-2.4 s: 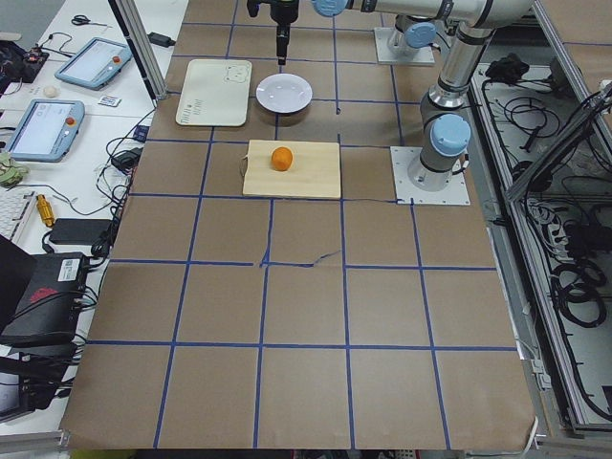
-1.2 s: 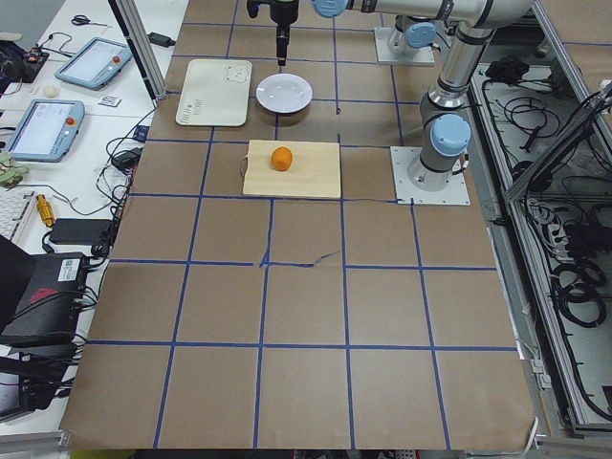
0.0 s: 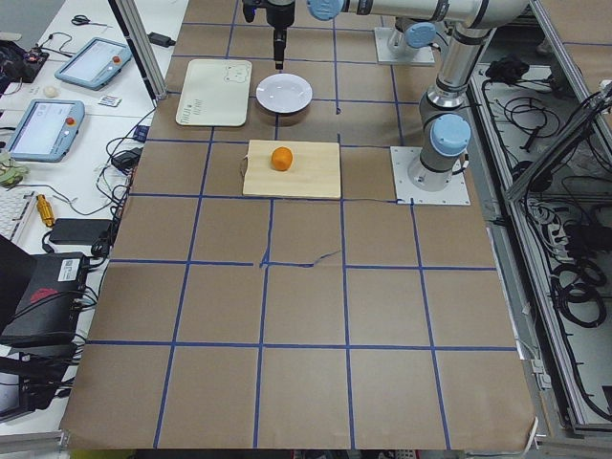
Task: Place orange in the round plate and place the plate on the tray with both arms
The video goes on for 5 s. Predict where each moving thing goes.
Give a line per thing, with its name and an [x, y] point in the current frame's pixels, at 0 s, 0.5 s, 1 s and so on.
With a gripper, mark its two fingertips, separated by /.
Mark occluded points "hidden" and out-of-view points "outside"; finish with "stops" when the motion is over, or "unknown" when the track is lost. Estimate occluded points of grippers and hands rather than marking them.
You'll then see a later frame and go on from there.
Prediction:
orange: [281, 159] [281, 159] [281, 159] [281, 159] [279, 156] [273, 149] [273, 137] [279, 120] [285, 103] [289, 93] [288, 92]
robot's left gripper: [280, 70]/[281, 51] [281, 91]/[283, 72] [283, 133]/[285, 115] [282, 159]/[285, 141] [286, 167]/[288, 149] [282, 166]/[284, 152] [275, 140]/[275, 126] [285, 106]/[282, 94] [294, 99]/[291, 87] [295, 101]/[292, 87] [287, 90]/[285, 73]

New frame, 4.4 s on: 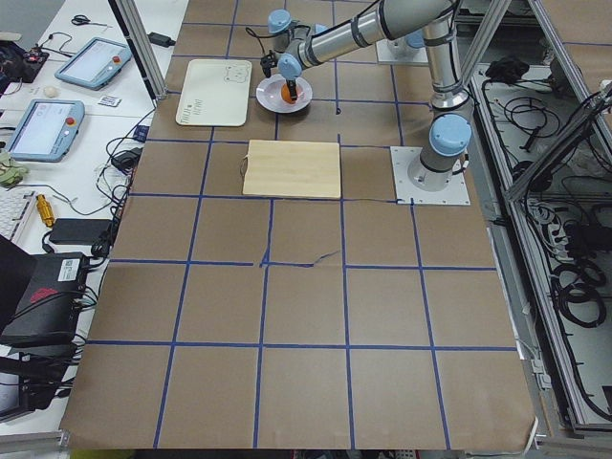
robot's left gripper: [295, 100]/[292, 88] [289, 93]/[286, 76] [289, 72]/[285, 55] [297, 55]/[294, 36] [295, 47]/[295, 28] [285, 56]/[288, 37] [281, 65]/[283, 47] stops
robot's right gripper: outside outside outside [281, 35]/[283, 29] [281, 64]/[284, 59] [282, 80]/[285, 75] [283, 84]/[285, 78] [284, 86]/[287, 81] stops

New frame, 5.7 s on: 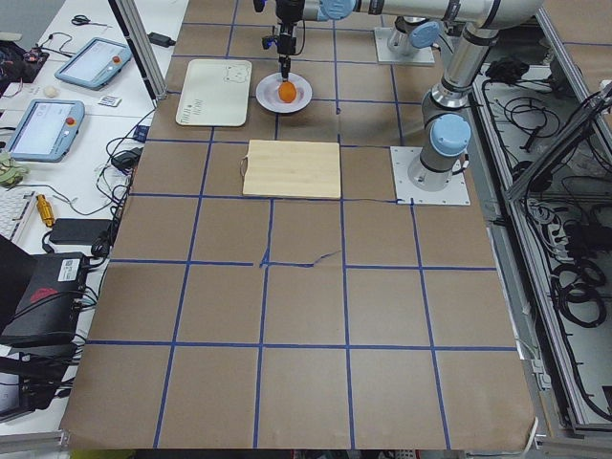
orange: [287, 92] [282, 90] [277, 87] [256, 81] [234, 74] [230, 79] [226, 83] stops
white round plate: [284, 93] [279, 90] [275, 88] [253, 80] [229, 73] [223, 78] [217, 82] stops
robot's right gripper: [286, 88]/[286, 87] [284, 86]/[285, 86] [278, 80]/[278, 79] [267, 72]/[267, 72] [234, 67]/[235, 66] [221, 72]/[222, 72] [223, 72]/[225, 71] [218, 53]/[225, 49] [235, 20]/[241, 10] outside outside

